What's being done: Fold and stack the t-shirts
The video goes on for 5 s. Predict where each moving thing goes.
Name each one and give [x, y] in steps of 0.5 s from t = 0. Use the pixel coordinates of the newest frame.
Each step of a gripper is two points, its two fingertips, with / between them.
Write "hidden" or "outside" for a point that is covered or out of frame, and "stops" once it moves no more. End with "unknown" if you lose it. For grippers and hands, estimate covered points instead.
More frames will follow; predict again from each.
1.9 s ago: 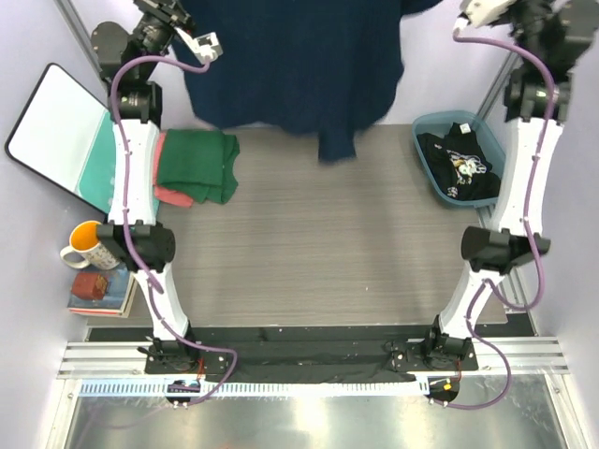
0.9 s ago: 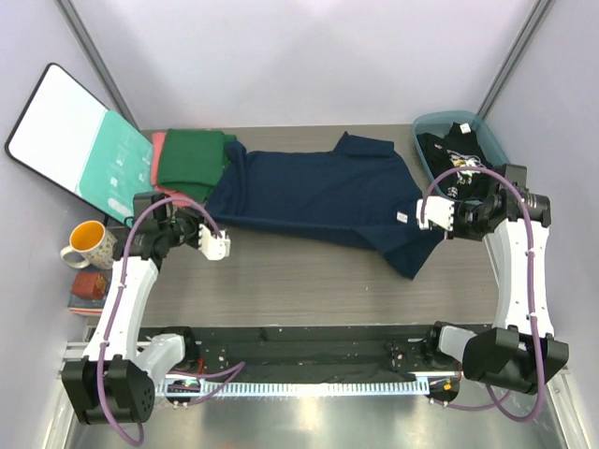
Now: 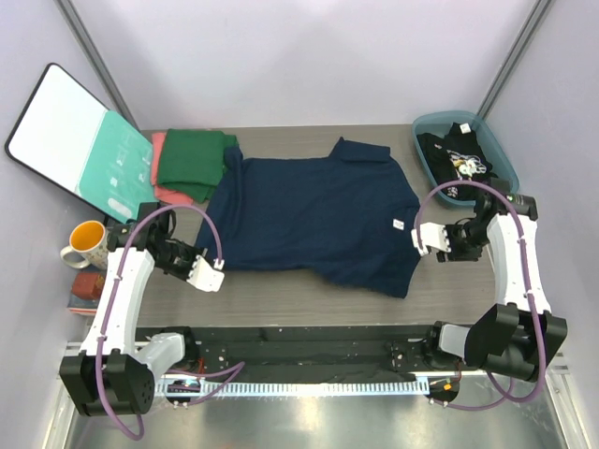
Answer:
navy blue t-shirt: [316, 215] [305, 227] [305, 227] [306, 227] [310, 227] [321, 225] stops
robot's left gripper: [200, 263]/[199, 266] [210, 239]/[200, 269] [210, 182]/[210, 182] [223, 172]/[223, 172] [224, 166]/[224, 166] [231, 169]/[231, 169] [228, 170]/[228, 183] [227, 224]/[222, 238] [216, 265]/[209, 278] [211, 290]/[204, 304] [208, 284]/[204, 294]
robot's right gripper: [450, 259]/[447, 248] [439, 233]/[442, 218] [400, 185]/[400, 185] [397, 192]/[397, 192] [411, 196]/[411, 196] [424, 199]/[424, 198] [424, 184]/[435, 169] [401, 239]/[401, 222] [382, 262]/[380, 245] [373, 255]/[377, 240] [373, 247]/[378, 233]

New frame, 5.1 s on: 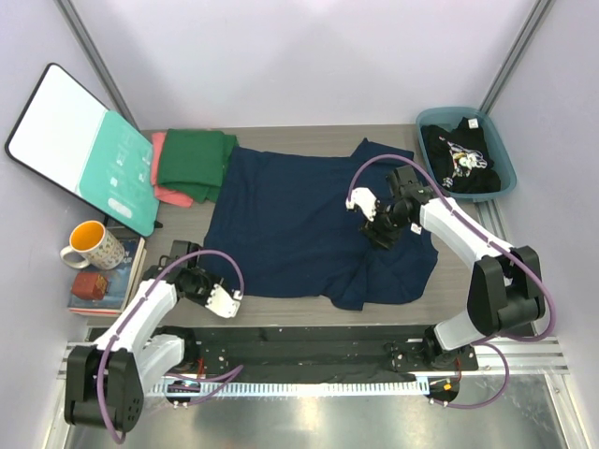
robot's left gripper: [208, 282]/[204, 292] [202, 287]/[202, 287] [204, 274]/[204, 274] [206, 267]/[206, 267] [206, 264]/[206, 264] stops
robot's right gripper: [373, 247]/[378, 233] [374, 248]/[379, 234] [371, 253]/[378, 240] [370, 254]/[374, 247] [370, 260]/[374, 252] [369, 257]/[370, 253] [371, 247]/[371, 247] [371, 255]/[375, 243] [369, 258]/[371, 253] [374, 250]/[374, 250] [392, 239]/[392, 239]

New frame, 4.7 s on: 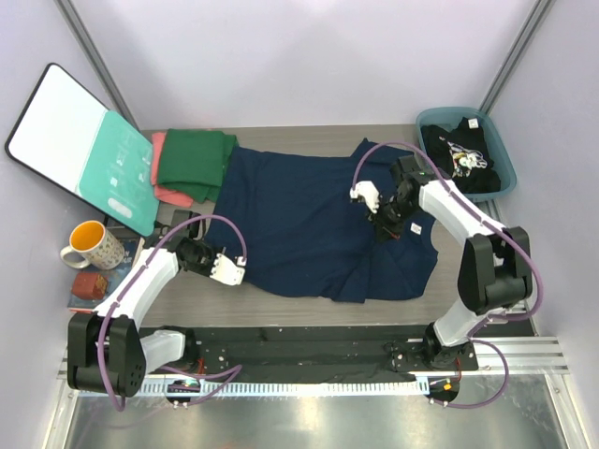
robot's left gripper: [210, 260]/[210, 260] [208, 266]/[208, 266] [207, 289]/[207, 289] [205, 301]/[205, 301] [209, 249]/[209, 249] [213, 225]/[213, 225] [215, 222]/[215, 222] [216, 221]/[216, 221] [217, 219]/[217, 219] [219, 214]/[216, 221] [215, 199]/[210, 219]
robot's right gripper: [377, 241]/[377, 241] [403, 246]/[403, 246] [422, 259]/[422, 259] [437, 257]/[437, 257] [438, 250]/[438, 250] [430, 227]/[430, 227] [429, 203]/[429, 203] [419, 185]/[419, 185] [413, 182]/[413, 182] [411, 178]/[412, 174] [418, 188]/[428, 168]

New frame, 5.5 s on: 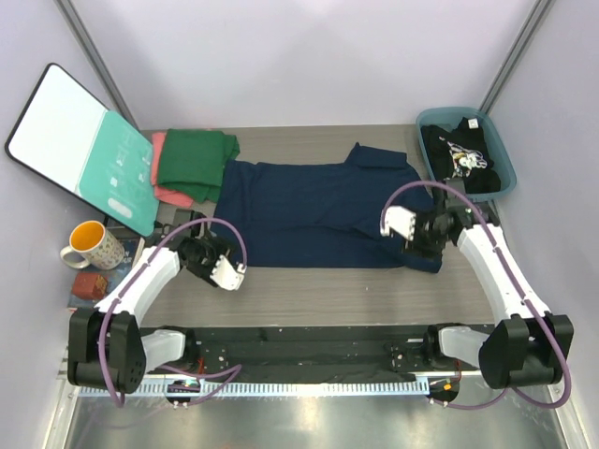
robot's left gripper: [222, 244]/[212, 264] [224, 255]/[213, 274] [225, 257]/[215, 274] [221, 258]/[221, 258] [218, 259]/[218, 259] [218, 260]/[218, 260] [218, 260]/[218, 260] [217, 262]/[217, 262] [219, 254]/[212, 266] [230, 231]/[226, 241] [236, 235]/[233, 240]
robot's right gripper: [417, 254]/[420, 232] [413, 288]/[414, 267] [413, 276]/[415, 256] [420, 267]/[420, 265] [428, 271]/[428, 271] [424, 277]/[425, 262] [424, 268]/[424, 264] [430, 261]/[430, 261] [433, 267]/[434, 253] [403, 231]/[404, 219] [378, 233]/[378, 224]

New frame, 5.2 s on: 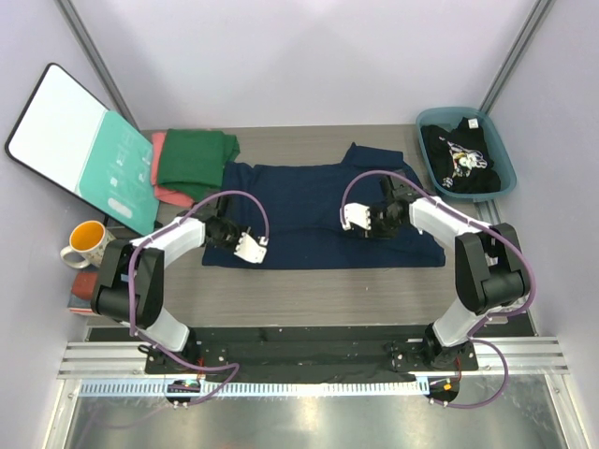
robot's left gripper: [238, 235]/[236, 240] [239, 237]/[237, 241] [242, 237]/[240, 242] [243, 236]/[241, 241] [243, 236]/[242, 240] [244, 235]/[242, 239] [247, 230]/[245, 234] [246, 230]/[245, 235] [233, 249]/[229, 257] [231, 256]/[230, 259] [230, 258]/[229, 260]
robot's right gripper: [374, 237]/[374, 228] [370, 242]/[370, 239] [371, 231]/[371, 231] [370, 220]/[370, 220] [369, 218]/[369, 218] [360, 194]/[360, 194] [351, 186]/[351, 171] [385, 171]/[385, 171] [396, 203]/[396, 203] [398, 203]/[398, 203] [406, 202]/[406, 202]

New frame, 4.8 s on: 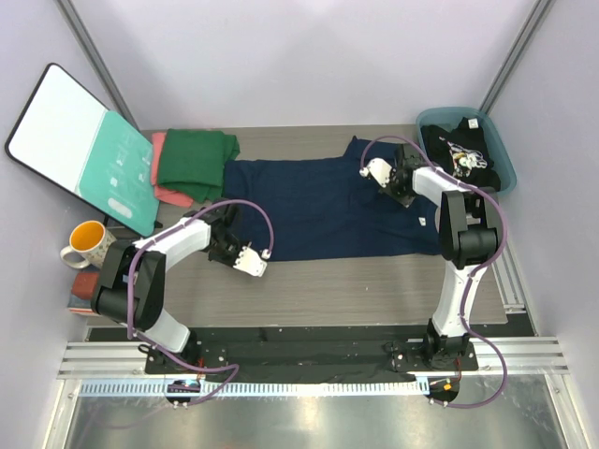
navy blue t-shirt: [328, 205] [328, 205] [328, 205] [328, 205] [328, 205] [328, 205] [328, 205] [325, 215] [324, 232] [323, 246] [323, 247]
robot's left gripper: [230, 257]/[229, 259] [231, 252]/[228, 260] [230, 248]/[226, 258] [232, 255]/[229, 262] [229, 264]/[224, 275] [234, 256]/[230, 265] [232, 260]/[232, 260] [226, 275]/[226, 275] [217, 295]/[217, 295] [223, 282]/[214, 298] [237, 240]/[233, 252]
robot's right gripper: [403, 202]/[403, 202] [405, 203]/[410, 195] [405, 229]/[405, 229] [399, 237]/[399, 237] [406, 267]/[406, 255] [404, 266]/[405, 253] [403, 252]/[403, 252] [402, 260]/[402, 260] [404, 285]/[404, 285] [403, 290]/[400, 277] [398, 225]/[402, 218]

